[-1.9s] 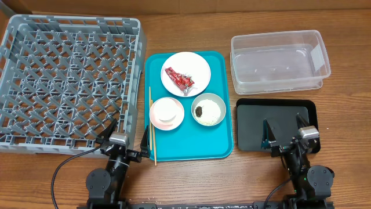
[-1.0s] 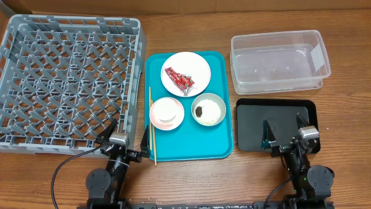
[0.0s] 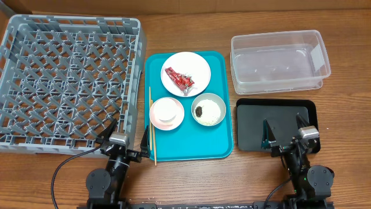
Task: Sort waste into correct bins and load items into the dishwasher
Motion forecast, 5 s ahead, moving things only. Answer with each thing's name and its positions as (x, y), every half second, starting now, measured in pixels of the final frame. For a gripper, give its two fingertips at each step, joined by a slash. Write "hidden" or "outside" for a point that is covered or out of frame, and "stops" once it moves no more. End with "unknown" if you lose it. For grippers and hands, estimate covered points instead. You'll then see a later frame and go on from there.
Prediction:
red wrapper: (179, 80) (179, 80) (179, 80) (179, 80) (179, 80) (179, 80) (185, 75) (215, 48) (238, 26) (254, 70) (254, 70)
crumpled white napkin: (187, 73) (187, 73) (187, 73) (187, 73) (187, 73) (187, 73) (193, 68) (225, 47) (250, 30) hidden (266, 68)
robot's left gripper: (117, 120)/(147, 126) (118, 124)/(146, 127) (109, 137)/(140, 135) (109, 127)/(140, 122) (90, 131)/(119, 119) stops
robot's right gripper: (265, 120)/(296, 115) (265, 122)/(293, 120) (270, 119)/(299, 119) (256, 85)/(283, 85) (201, 81)/(226, 70) (178, 80)/(200, 70) (185, 88)/(198, 84) (194, 82)/(194, 82) (258, 56)/(258, 56) (251, 65)/(270, 66) (230, 94)/(248, 91)

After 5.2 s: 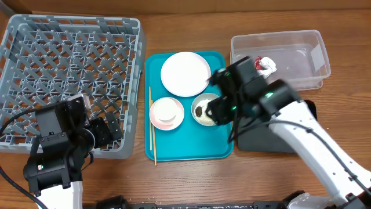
grey bowl: (208, 109) hidden hidden hidden hidden hidden (242, 109) (258, 114) (271, 108) stops
white rice: (209, 112) hidden hidden hidden hidden hidden (248, 116) (267, 122) (274, 130) stops
brown food scrap: (199, 111) hidden hidden hidden hidden hidden hidden hidden (280, 122) stops
robot's right gripper: (208, 113)/(221, 106) (189, 121)/(198, 114) (191, 124)/(196, 121) (194, 125)/(198, 123) (197, 124)/(198, 124) (201, 113)/(201, 113) (231, 102)/(231, 102) (257, 106)/(257, 106) (280, 100)/(280, 100) stops

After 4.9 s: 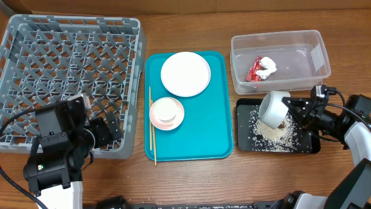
grey bowl: (274, 109) (274, 108) (270, 109) (265, 110) (261, 110) (260, 109) (239, 101) (213, 92) (187, 82) stops
robot's right gripper: (282, 100)/(282, 100) (282, 100)/(282, 100) (276, 100)/(276, 100) (270, 102)/(270, 102) (265, 104)/(265, 104) (256, 113)/(256, 114) (220, 82)/(221, 82) (187, 80)/(187, 80) (182, 101)/(191, 92) (174, 98)/(186, 83) (171, 105)/(182, 100)

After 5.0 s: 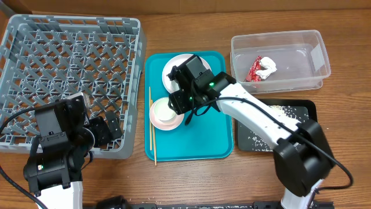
white cup: (166, 111) (186, 93) (206, 74) (197, 83) (192, 87) (190, 88) (168, 91) (129, 99) (93, 107) (76, 116) (78, 115)
robot's left gripper: (89, 129)/(119, 118) (89, 129)/(119, 118) (113, 116)/(139, 111) (166, 88)/(184, 99) (182, 84)/(192, 101) (190, 85)/(196, 98) (189, 85)/(195, 95) (159, 92)/(170, 95) (76, 118)/(93, 109) (68, 119)/(84, 110) (69, 126)/(95, 112)
robot's right gripper: (171, 105)/(182, 100) (181, 110)/(181, 110) (218, 76)/(218, 76) (208, 85)/(208, 85) (200, 87)/(200, 87) (198, 89)/(198, 89) (198, 88)/(198, 89) (231, 81)/(236, 84) (267, 95)/(277, 98) stops

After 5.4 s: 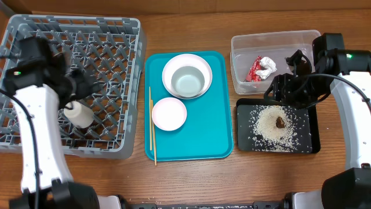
small pink bowl: (169, 114) (169, 114) (169, 114) (167, 117) (138, 75) (118, 56) (102, 46) (91, 46) (89, 46) (90, 46) (88, 50)
robot's left gripper: (76, 97)/(104, 84) (156, 96)/(184, 102) (179, 120)/(191, 125) (184, 125)/(184, 125) (159, 79)/(159, 79) (112, 48)/(112, 48) (109, 47)/(109, 47) (96, 48)/(96, 48) (95, 47)/(95, 47) (96, 47)/(96, 47) (98, 49)/(98, 49)
robot's right gripper: (265, 97)/(283, 102) (260, 96)/(285, 103) (271, 97)/(297, 106) (271, 98)/(298, 107) (271, 98)/(298, 107) (271, 98)/(298, 107) (271, 98)/(298, 107) (271, 100)/(298, 108) stops

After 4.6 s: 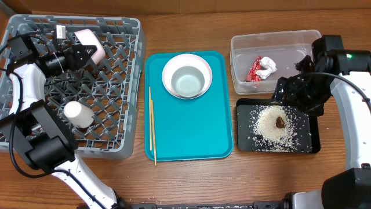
grey bowl: (187, 82) (187, 82) (187, 82) (187, 82) (187, 82) (187, 83) (186, 85) (159, 67) (126, 46) (113, 51) (104, 57)
small pink bowl: (90, 46) (88, 51) (85, 56) (84, 64) (83, 68) stops
robot's left gripper: (97, 47)/(97, 47) (99, 50)/(99, 50) (89, 71)/(92, 67) (93, 71)/(104, 64) (164, 71)/(188, 80) (189, 84)/(204, 94) (192, 97)/(192, 97) (183, 75)/(183, 75) (131, 47)/(131, 47) (110, 48)/(111, 48) (93, 63)/(98, 54)

